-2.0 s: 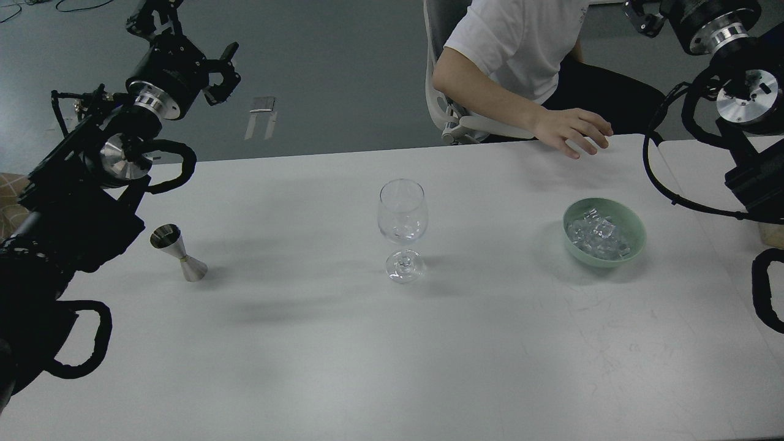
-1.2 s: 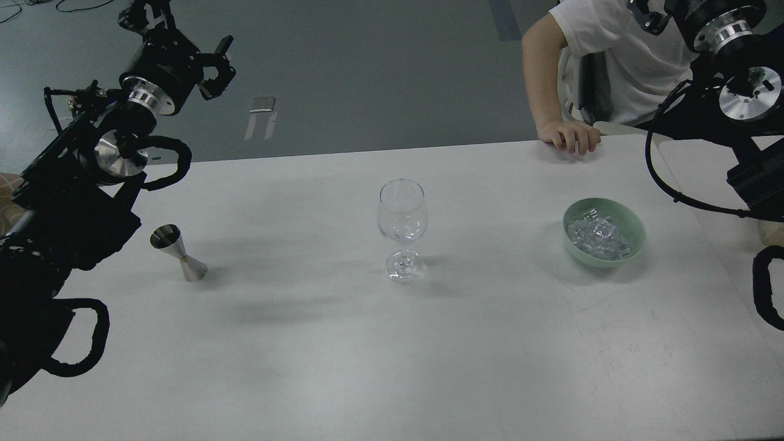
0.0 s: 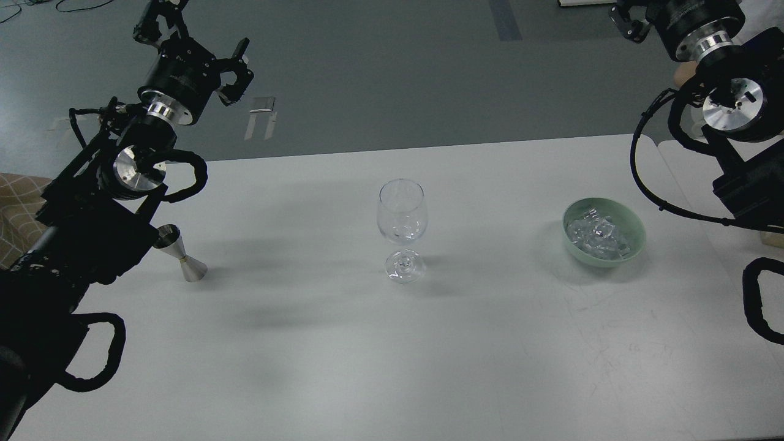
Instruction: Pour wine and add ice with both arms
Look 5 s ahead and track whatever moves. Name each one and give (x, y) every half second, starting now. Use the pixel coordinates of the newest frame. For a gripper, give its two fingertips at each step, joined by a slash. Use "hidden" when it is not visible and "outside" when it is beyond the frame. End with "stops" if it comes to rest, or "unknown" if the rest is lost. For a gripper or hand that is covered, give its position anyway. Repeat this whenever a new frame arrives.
robot's left gripper: outside/(242, 38) (162, 13)/(216, 60) (127, 47)/(172, 102) (96, 83)/(137, 137) (133, 102)/(159, 152) (214, 202)/(196, 216) (198, 292)/(162, 288) (190, 269)/(160, 271) (199, 265)/(170, 268) (203, 262)/(175, 267) (198, 260)/(168, 263)

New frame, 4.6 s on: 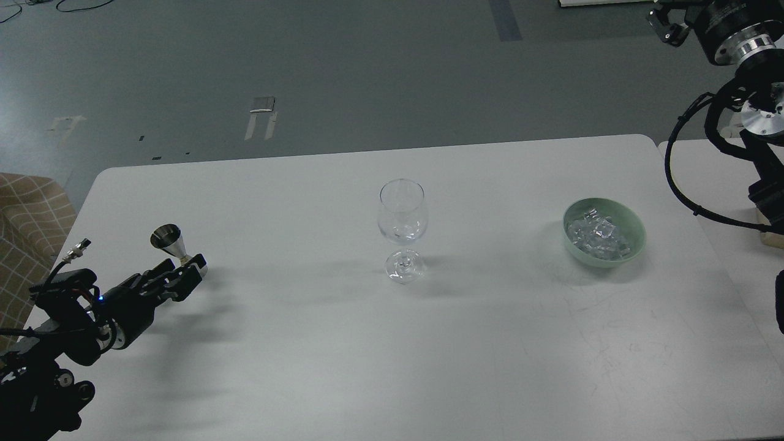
steel jigger: (179, 251) (179, 251) (178, 251) (176, 250) (176, 250) (176, 250) (176, 250) (173, 248) (169, 236) (164, 208) (173, 167)
robot's left gripper: (201, 258)/(172, 262) (197, 258)/(168, 262) (194, 253)/(164, 257) (200, 241)/(171, 246) (200, 235)/(172, 240) (201, 238)/(174, 243) (204, 246)/(184, 248) (193, 244)/(183, 245) (186, 237)/(181, 237) (180, 211)/(175, 211) (183, 169)/(178, 169)

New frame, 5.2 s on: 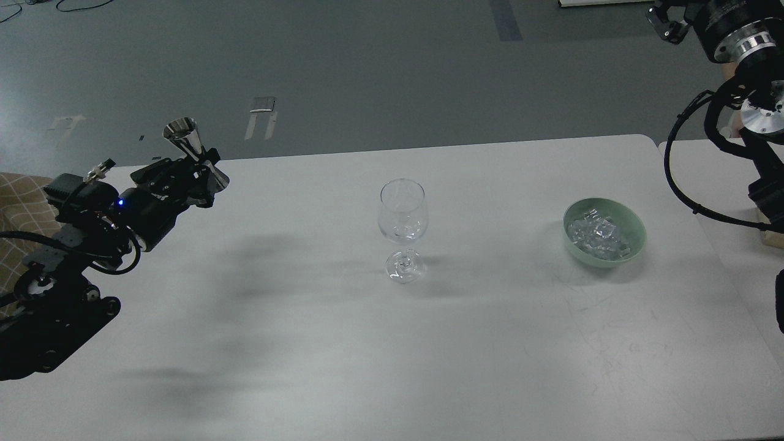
steel jigger: (196, 153) (267, 141) (308, 148) (330, 159) (352, 171) (360, 169) (365, 169) (368, 171) (369, 169) (366, 164) (367, 162)
robot's left gripper: (208, 154)/(204, 153) (286, 129)/(281, 126) (342, 156)/(338, 152) (363, 175)/(359, 170) (370, 183)/(365, 177) (374, 167)/(370, 160) (381, 184)/(377, 177) (382, 175)/(379, 168) stops

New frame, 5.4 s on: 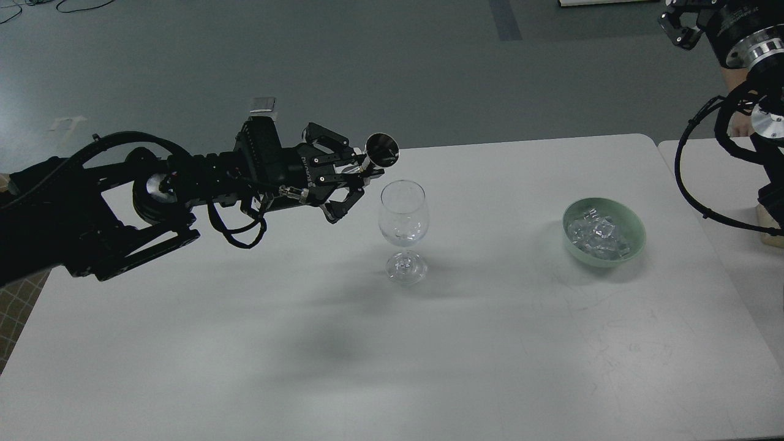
steel jigger: (368, 160) (367, 159) (370, 161) (378, 159) (383, 156) (379, 154) (380, 145) (382, 138) (383, 137) (383, 137) (376, 138)
robot's left gripper: (380, 172)/(378, 164) (379, 166)/(376, 158) (383, 174)/(381, 166) (395, 172)/(393, 164) (395, 172)/(393, 164) (391, 167)/(389, 159) (392, 157)/(391, 148) (391, 152)/(390, 143) (391, 150)/(390, 142) (388, 152)/(387, 144) (384, 152)/(383, 143)

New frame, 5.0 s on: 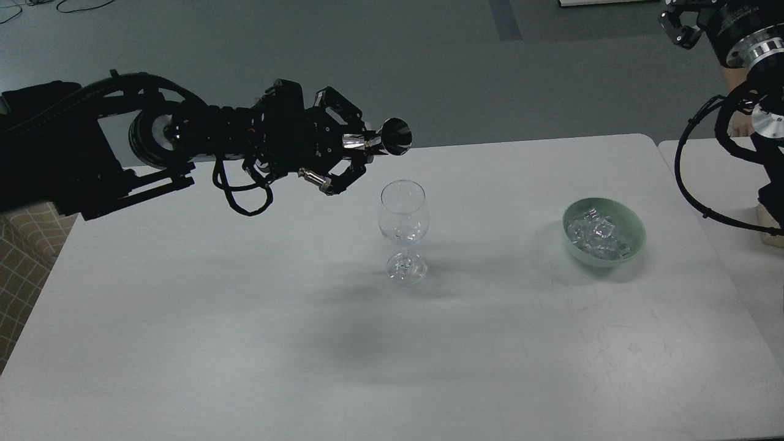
steel jigger: (376, 138) (377, 139) (373, 137) (366, 133) (359, 133) (354, 130) (351, 126) (349, 122) (350, 118) (357, 120) (370, 123)
robot's left gripper: (384, 152)/(383, 143) (387, 148)/(386, 139) (378, 151)/(378, 142) (371, 149)/(371, 140) (359, 146)/(360, 136) (361, 139)/(362, 130) (353, 138)/(354, 128) (350, 135)/(352, 125) (346, 133)/(348, 122) (360, 127)/(363, 116) (363, 132)/(367, 119)

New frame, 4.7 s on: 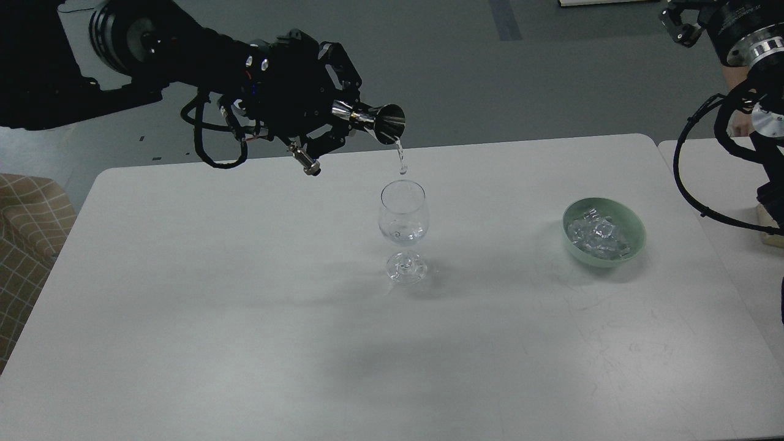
steel jigger: (369, 119) (371, 126) (373, 126) (377, 121) (383, 115) (376, 116) (376, 112) (374, 105) (376, 99) (367, 88) (335, 108)
robot's left gripper: (367, 129)/(371, 117) (367, 135)/(372, 123) (369, 137)/(374, 124) (371, 128)/(376, 116) (376, 121)/(382, 108) (368, 123)/(375, 110) (368, 119)/(375, 106) (365, 112)/(372, 98) (367, 105)/(375, 91) (359, 95)/(365, 80) (327, 122)/(329, 109)

